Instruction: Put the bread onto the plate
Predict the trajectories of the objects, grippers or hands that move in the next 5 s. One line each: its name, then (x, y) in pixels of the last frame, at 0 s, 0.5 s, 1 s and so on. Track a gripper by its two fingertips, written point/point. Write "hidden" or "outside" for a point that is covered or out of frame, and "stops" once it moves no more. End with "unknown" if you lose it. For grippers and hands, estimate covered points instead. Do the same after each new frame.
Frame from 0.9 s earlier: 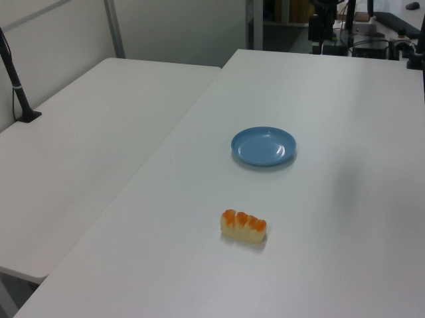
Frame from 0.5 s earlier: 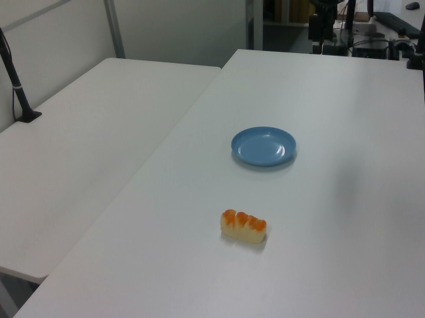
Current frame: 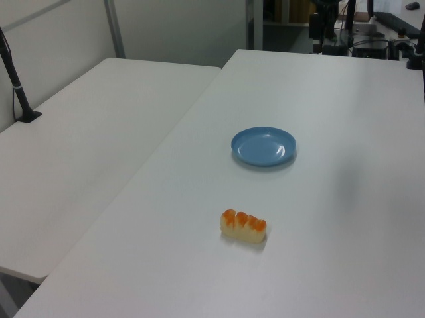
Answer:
bread loaf with orange top: (243, 227) (243, 227) (243, 227) (243, 227) (243, 227) (243, 227) (243, 225) (242, 219) (240, 183) (252, 130) (257, 134)
gripper: (329, 39)/(318, 53) (323, 48)/(314, 62) (300, 85)/(289, 102) (272, 156)/(259, 175) (262, 201)/(250, 224) (257, 217)/(243, 240) (253, 216)/(242, 236) (248, 216)/(242, 229) (244, 175)/(240, 184) (258, 123)/(256, 130) (267, 126)/(265, 133)

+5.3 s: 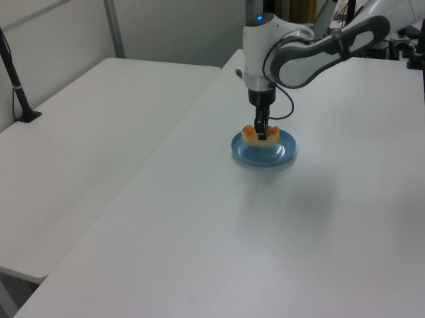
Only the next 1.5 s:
gripper: (264, 132)/(263, 139) (264, 130)/(260, 146) (273, 84)/(266, 101) (305, 50)/(296, 65)

